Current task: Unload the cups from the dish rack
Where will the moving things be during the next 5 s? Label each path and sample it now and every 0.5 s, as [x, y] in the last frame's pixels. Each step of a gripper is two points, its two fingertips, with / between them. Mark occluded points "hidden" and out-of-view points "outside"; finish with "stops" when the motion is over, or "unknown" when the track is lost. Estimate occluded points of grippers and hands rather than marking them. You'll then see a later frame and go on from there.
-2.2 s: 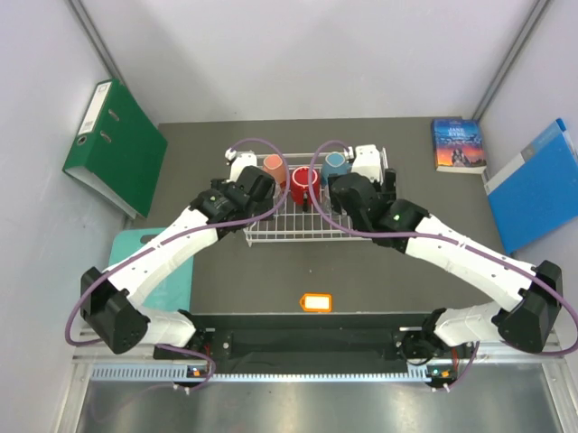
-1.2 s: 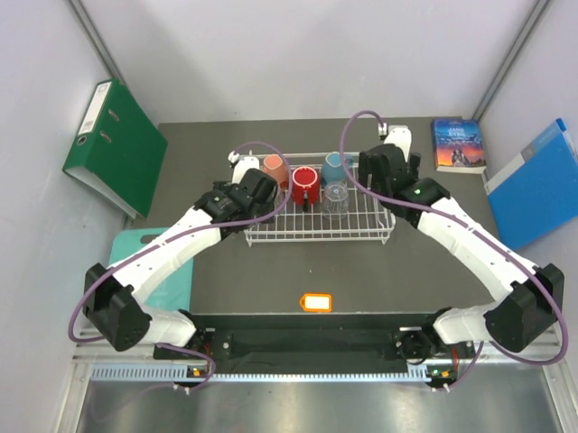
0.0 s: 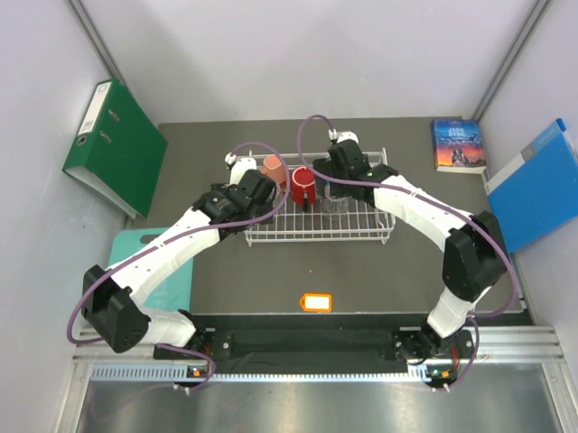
clear plastic cup: [335, 200] [335, 200] [336, 198] [344, 178] [338, 168] [325, 176] [315, 180] [309, 180] [294, 195] [266, 223] [246, 253]
robot's left gripper: [227, 215]/[261, 213] [227, 217]/[260, 216] [228, 217]/[261, 216] [235, 211]/[268, 209] [277, 185]/[295, 172] [295, 175]/[306, 163] [310, 177]/[315, 170] [312, 173]/[312, 172] [300, 189]/[302, 188] [265, 198]/[268, 197] [260, 254]/[263, 254]
robot's right gripper: [319, 191]/[350, 186] [322, 196]/[349, 192] [329, 195]/[350, 192] [336, 165]/[358, 164] [338, 163]/[347, 169] [328, 163]/[334, 168] [308, 168]/[313, 173] [309, 168]/[313, 172] [318, 167]/[328, 172] [339, 156]/[360, 160] [352, 171]/[379, 176]

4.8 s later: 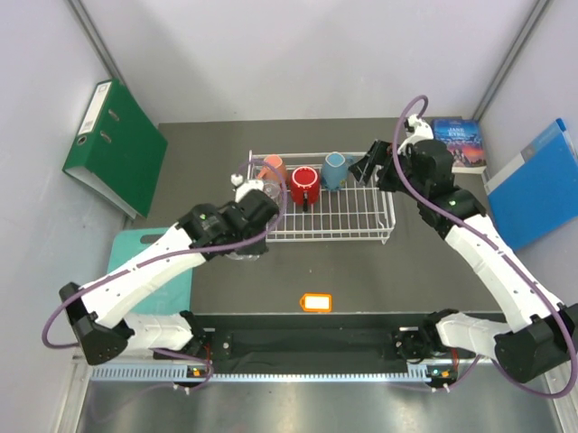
clear plastic cup: [245, 245] [250, 268] [268, 274] stops
clear plastic cup: [269, 197] [269, 197] [269, 197] hidden hidden hidden [269, 197] [269, 197] [269, 197] [269, 197] [292, 182]
robot's left gripper: [257, 245]/[260, 245] [261, 270]/[265, 271] [278, 277]/[281, 277] [280, 279]/[285, 280] [274, 265]/[297, 268] [232, 218]/[266, 208] [206, 227]/[238, 210] [199, 237]/[231, 220] [198, 241]/[230, 224] [198, 243]/[230, 226] [202, 237]/[235, 221]
robot's right gripper: [351, 168]/[377, 172] [355, 179]/[381, 184] [356, 182]/[383, 186] [357, 185]/[384, 189] [357, 186]/[384, 189] [316, 200]/[344, 194] [270, 190]/[299, 178] [258, 198]/[285, 184] [255, 200]/[281, 186] [259, 200]/[277, 191] [261, 185]/[281, 175]

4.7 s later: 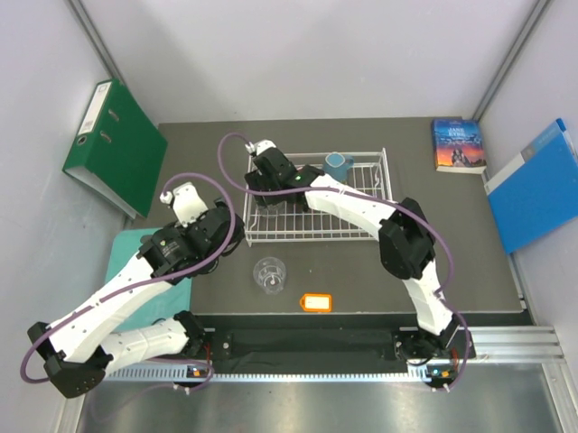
clear plastic cup: [268, 198] [313, 168] [339, 195] [346, 211] [350, 219] [345, 217] [335, 209] [334, 209] [307, 213] [285, 229] [265, 255]
robot's left gripper: [199, 241]/[231, 225] [211, 222]/[243, 206] [277, 203]/[300, 192] [315, 212]/[330, 203] [302, 200]/[317, 190] [321, 208]/[332, 201] [334, 211]/[339, 207] [339, 210]/[339, 209] [318, 209]/[320, 208] [276, 223]/[278, 223] [281, 260]/[283, 260]
robot's right gripper: [259, 201]/[277, 191] [289, 163]/[312, 155] [346, 193]/[359, 194] [349, 207]/[352, 206] [362, 221]/[364, 216] [344, 213]/[348, 214] [338, 203]/[339, 204] [339, 204]/[338, 205] [359, 189]/[374, 188] [382, 203]/[412, 208] [383, 208]/[414, 213]

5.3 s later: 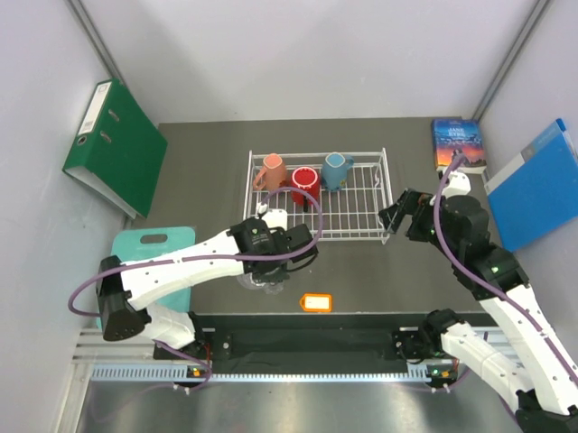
clear plastic cup: [255, 272] [258, 271] [267, 270] stops
robot's left gripper: [270, 276]/[272, 276] [274, 272]/[277, 272] [280, 272]/[282, 272] [278, 274]/[286, 274] [272, 242]/[305, 243] [238, 185]/[272, 178] [261, 159]/[288, 164] [252, 157]/[275, 159] [253, 162]/[276, 165] [253, 172]/[275, 176] [262, 179]/[274, 181]

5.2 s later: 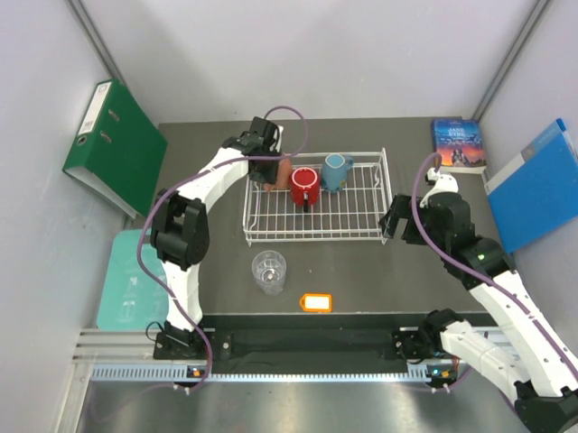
salmon pink mug: [277, 174] [274, 175] [276, 162] [290, 153] [309, 165] [329, 177] [345, 183] [359, 186] [407, 183] [442, 191] [448, 197]
robot's left gripper: [266, 182]/[273, 184] [267, 186]/[272, 186] [267, 186]/[271, 185] [275, 154]/[280, 153] [302, 176]/[304, 175] [327, 195]/[328, 194] [343, 204]/[345, 203] [340, 200]/[349, 198] [281, 190]/[306, 180] [248, 220]/[278, 208] [249, 226]/[279, 215]
robot's right gripper: [382, 221]/[415, 224] [381, 222]/[413, 226] [381, 223]/[413, 226] [377, 212]/[408, 216] [356, 185]/[375, 183] [342, 176]/[353, 175] [341, 175]/[342, 175] [348, 178]/[350, 178] [398, 167]/[401, 168] [436, 184]/[438, 186] [442, 190]/[445, 191]

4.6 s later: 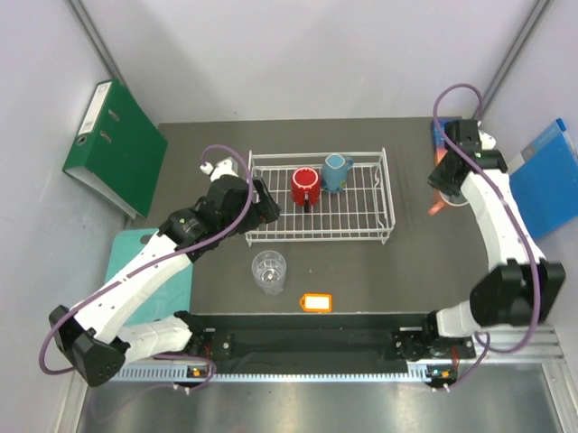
robot's left gripper: [249, 221]/[279, 209] [250, 226]/[280, 216] [253, 228]/[283, 218] [254, 229]/[284, 219] [256, 229]/[286, 220] [273, 200]/[305, 194] [288, 184]/[318, 182] [290, 189]/[319, 186] [292, 206]/[312, 203] [299, 204]/[303, 204] [297, 205]/[301, 205]
robot's right gripper: [436, 187]/[439, 188] [443, 191]/[446, 193] [438, 197]/[440, 198] [434, 197]/[438, 199] [436, 165]/[445, 172] [409, 155]/[420, 161] [401, 175]/[414, 179] [397, 188]/[410, 192] [395, 197]/[408, 200] [395, 200]/[408, 203] [395, 203]/[407, 206]

